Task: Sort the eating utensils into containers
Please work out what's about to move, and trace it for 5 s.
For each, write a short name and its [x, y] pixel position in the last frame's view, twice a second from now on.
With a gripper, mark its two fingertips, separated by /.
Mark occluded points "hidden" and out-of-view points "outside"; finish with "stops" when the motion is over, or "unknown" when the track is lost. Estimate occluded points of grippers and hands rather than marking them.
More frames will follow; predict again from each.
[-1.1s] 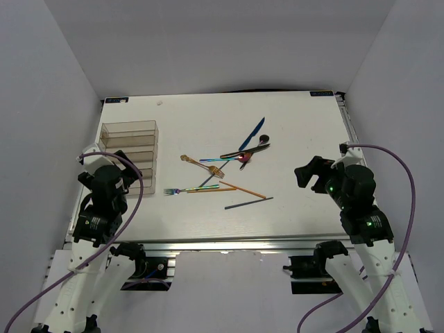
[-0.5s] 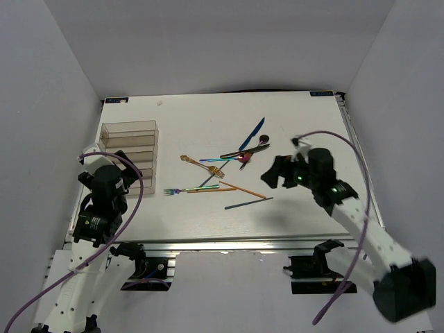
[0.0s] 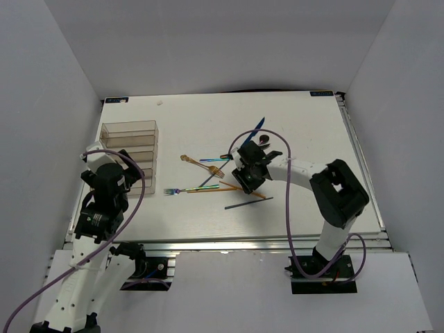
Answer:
orange chopstick: [243, 189] [243, 186] [242, 181] [217, 165] [204, 169] [159, 162] [121, 171] [127, 193] stops
dark blue chopstick: [249, 203] [249, 203] [249, 203] [249, 203] [249, 203] [249, 203] [249, 203] [249, 203] [249, 208] [246, 212] [239, 213]
robot's left gripper: [109, 175]/[132, 162] [111, 174]/[134, 162] [123, 170]/[146, 160] [192, 161]/[206, 157] [203, 158]/[205, 158] [135, 147]/[135, 147] [108, 172]/[108, 172] [114, 188]/[120, 168] [114, 175]/[128, 157] [125, 171]/[142, 158] [133, 173]/[149, 160]
robot's right gripper: [245, 191]/[251, 186] [247, 189]/[247, 188] [248, 183]/[248, 183] [221, 171]/[221, 171] [208, 175]/[208, 175] [230, 162]/[246, 156] [242, 175]/[259, 169] [244, 182]/[261, 176] [246, 210]/[258, 197] [233, 209]/[237, 201] [228, 210]/[228, 210]

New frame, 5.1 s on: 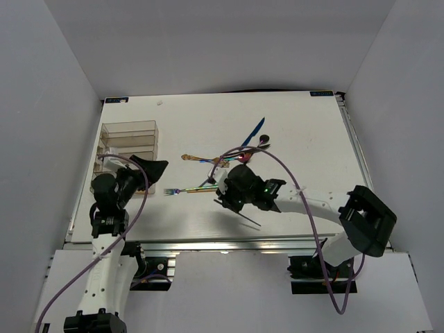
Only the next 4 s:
dark blue chopstick: [237, 213] [224, 201] [210, 189] [188, 178] [124, 171] [127, 186] stops
orange chopstick: [212, 190] [212, 190] [212, 190] [212, 190] [212, 190] [212, 190] [212, 191] [212, 199] [212, 209]
robot's left gripper: [155, 169]/[166, 161] [187, 170]/[195, 169] [196, 169]/[197, 169] [166, 151]/[166, 151] [93, 162]/[93, 162] [97, 181]/[104, 167] [88, 176]/[102, 154] [97, 181]/[113, 162] [115, 171]/[130, 155]
robot's right gripper: [223, 204]/[223, 204] [202, 180]/[202, 180] [199, 181]/[199, 181] [216, 166]/[229, 158] [242, 167]/[258, 160] [237, 176]/[252, 167] [224, 197]/[230, 187] [224, 195]/[225, 194] [224, 210]/[224, 210]

